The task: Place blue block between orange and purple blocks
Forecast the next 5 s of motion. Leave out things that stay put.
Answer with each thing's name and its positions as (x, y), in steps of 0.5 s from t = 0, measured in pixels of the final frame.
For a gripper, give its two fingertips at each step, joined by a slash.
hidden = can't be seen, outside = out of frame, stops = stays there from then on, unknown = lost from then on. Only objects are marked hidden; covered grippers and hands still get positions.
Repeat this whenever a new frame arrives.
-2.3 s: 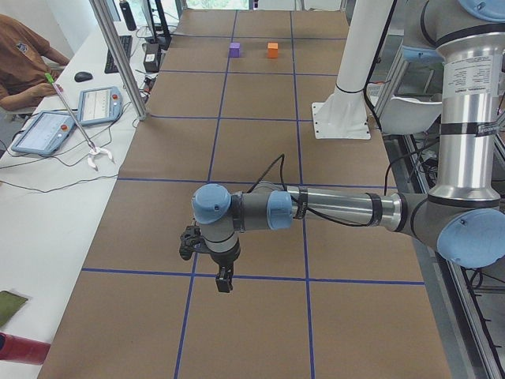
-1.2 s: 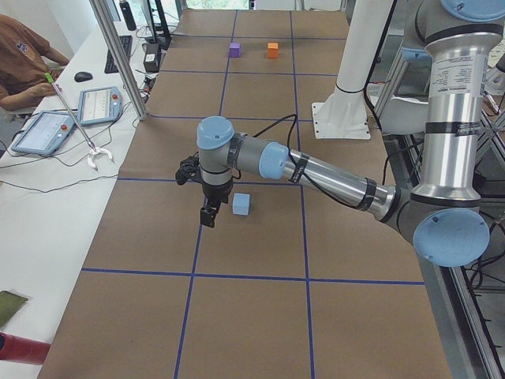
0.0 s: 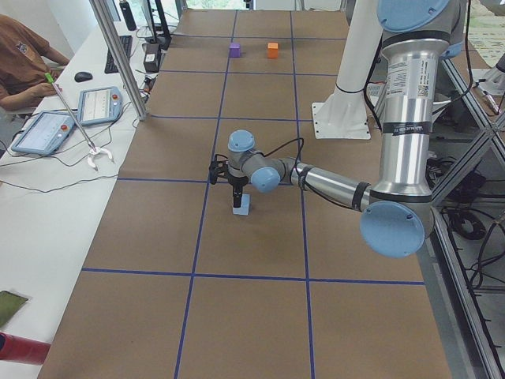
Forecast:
light blue block: (241, 205) (241, 205) (241, 205) (238, 173) (235, 141) (238, 130) (241, 118) (243, 113) (245, 114) hidden hidden
robot's left gripper: (236, 207)/(237, 188) (241, 212)/(242, 194) (247, 213)/(248, 198) (250, 194)/(250, 184) (240, 144)/(240, 135) (242, 116)/(243, 108) (247, 116)/(247, 109) (249, 119)/(250, 112) (248, 117)/(250, 104) (231, 104)/(230, 89) (217, 136)/(218, 119)
robot's right gripper: (248, 11)/(246, 5) (247, 11)/(245, 5) (247, 11)/(245, 5) (248, 11)/(246, 5) (249, 12)/(247, 6) (249, 13)/(247, 7) (248, 13)/(246, 8) (247, 12)/(245, 8) (243, 10)/(241, 5) (237, 16)/(237, 12) (240, 40)/(242, 34)

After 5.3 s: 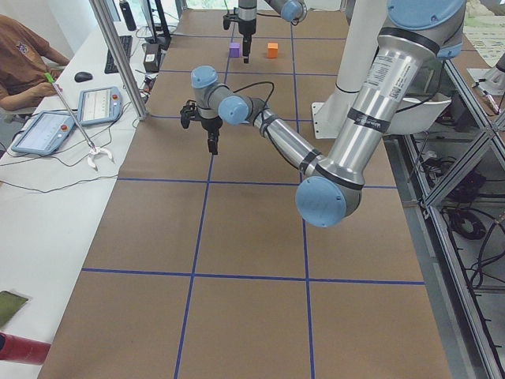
light blue block: hidden hidden hidden (245, 113) (245, 109) (244, 100) (240, 57) (240, 32) (244, 29) (248, 36) (251, 44)
robot's left gripper: (215, 155)/(217, 138) (215, 180)/(219, 161) (211, 187)/(216, 167) (211, 187)/(216, 168) (211, 187)/(216, 168) (211, 188)/(216, 169) (207, 201)/(215, 181) (205, 211)/(215, 190) stops
robot's right gripper: (247, 66)/(248, 57) (249, 99)/(250, 89) (247, 113)/(247, 102) (247, 118)/(246, 107) (246, 121)/(246, 112) (245, 107)/(246, 101) (243, 62)/(242, 56) (242, 32)/(240, 26) (245, 35)/(243, 30) (249, 43)/(248, 38) (254, 51)/(253, 46)

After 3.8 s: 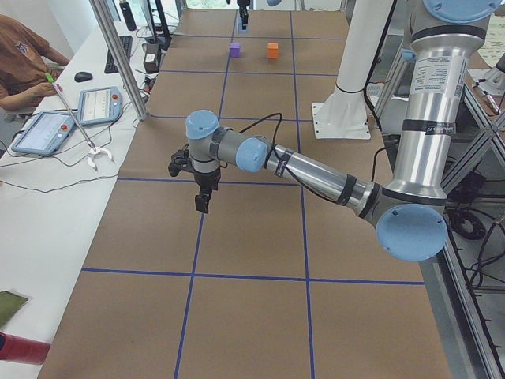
light blue block: (243, 26) (246, 33) (249, 41) (252, 46) (253, 48) stops
robot's left gripper: (205, 212)/(215, 191) (205, 212)/(214, 191) (205, 213)/(214, 192) (205, 213)/(214, 192) (205, 213)/(214, 192) (205, 213)/(214, 192) (205, 214)/(215, 193) (203, 213)/(212, 192) (193, 242)/(207, 218) (201, 287)/(214, 257) (215, 298)/(225, 268)
robot's right gripper: (244, 32)/(243, 27) (247, 39)/(246, 35) (252, 49)/(252, 44) (255, 52)/(254, 48) (255, 54)/(255, 49) (256, 55)/(255, 50) (255, 55)/(254, 47) (248, 41)/(248, 34) (247, 13)/(245, 7) (254, 6)/(253, 1) (256, 7)/(255, 2)

